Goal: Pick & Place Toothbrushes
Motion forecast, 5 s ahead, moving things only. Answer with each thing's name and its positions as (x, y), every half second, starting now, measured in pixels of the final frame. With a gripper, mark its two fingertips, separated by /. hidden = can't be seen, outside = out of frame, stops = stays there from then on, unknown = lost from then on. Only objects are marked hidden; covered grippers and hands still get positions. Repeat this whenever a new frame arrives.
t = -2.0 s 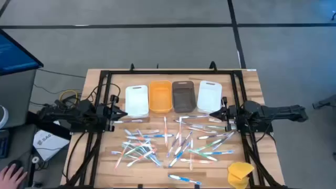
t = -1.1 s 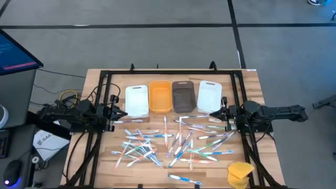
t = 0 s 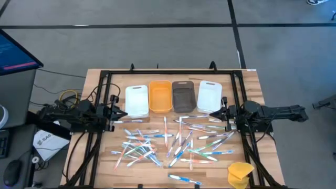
robot's left gripper: (128, 114)/(128, 114) (128, 114)/(128, 114) (128, 114)/(128, 114) (127, 113)/(127, 113) (128, 111)/(128, 113) (127, 102)/(126, 111) (132, 105)/(131, 113) stops
robot's right gripper: (209, 115)/(209, 115) (209, 113)/(209, 113) (211, 110)/(211, 110) (213, 110)/(213, 110) (212, 111)/(211, 102) (202, 116)/(203, 108) (193, 127)/(196, 121) (182, 125)/(187, 121) (178, 127)/(183, 124) stops

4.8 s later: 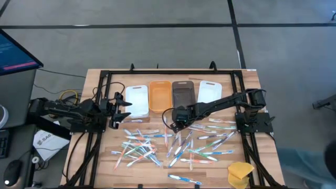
orange toothbrush: (180, 131) (180, 131) (182, 130) (181, 129) hidden hidden hidden hidden (211, 90) (212, 96) (211, 99)
robot's right gripper: (178, 126)/(182, 124) (178, 125)/(181, 123) (180, 124)/(180, 124) (177, 124)/(177, 124) (173, 124)/(173, 124) (186, 108)/(186, 108) (198, 93)/(198, 93) (210, 91)/(210, 91) (208, 80)/(208, 80) (207, 89)/(207, 89) (209, 93)/(209, 93)

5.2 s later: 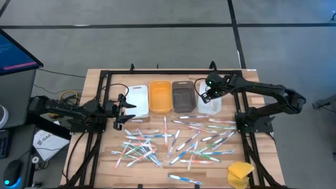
robot's right gripper: (208, 94)/(208, 94) (207, 95)/(207, 95) (207, 95)/(207, 95) (205, 96)/(209, 94) (198, 97)/(203, 93) (200, 121)/(203, 115) (201, 133)/(203, 125) (191, 141)/(190, 132) (188, 145)/(186, 136) (189, 147)/(187, 138) (188, 143)/(187, 139)

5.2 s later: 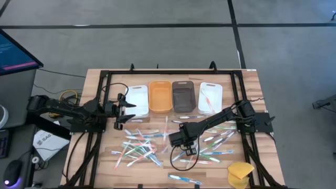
gray toothbrush: hidden hidden hidden hidden (193, 92) (187, 85) (185, 91) (184, 94) (184, 97) (183, 99) (183, 99)
robot's right gripper: (187, 141)/(187, 140) (190, 135)/(190, 135) (191, 129)/(191, 129) (199, 104)/(200, 103) (190, 89)/(190, 89) (185, 87)/(185, 87) (183, 91)/(183, 91) (183, 95)/(183, 95) (181, 95)/(183, 94) (178, 93)/(181, 91) (173, 101)/(174, 99)

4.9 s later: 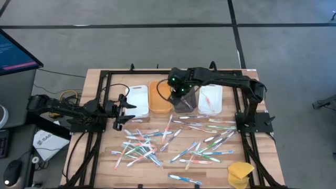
robot's left gripper: (137, 108)/(136, 116) (138, 108)/(136, 116) (137, 109)/(136, 117) (146, 106)/(144, 115) (152, 122)/(149, 131) (147, 145)/(142, 152) (148, 147)/(145, 153) (146, 144)/(145, 150) (142, 156)/(142, 161) (134, 154)/(135, 159) (131, 151)/(132, 155)
robot's right gripper: (173, 98)/(174, 96) (184, 113)/(184, 113) (202, 118)/(202, 118) (206, 118)/(206, 118) (198, 123)/(198, 123) (195, 121)/(195, 121) (194, 118)/(194, 118) (195, 120)/(195, 120) (195, 116)/(195, 116) (195, 115)/(195, 115) (195, 119)/(195, 119)

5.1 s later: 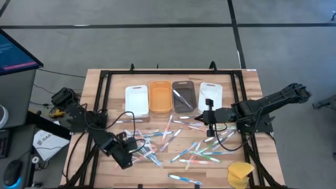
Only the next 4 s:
green toothbrush: (137, 148) (137, 148) (137, 148) (138, 148) (139, 148) (140, 149) (142, 141) (143, 128) (141, 106)
robot's left gripper: (131, 150)/(132, 154) (130, 149)/(131, 153) (131, 147)/(132, 152) (131, 147)/(132, 151) (132, 149)/(132, 150) (133, 152)/(133, 152) (137, 146)/(137, 147) (138, 133)/(138, 134) (138, 107)/(138, 107)

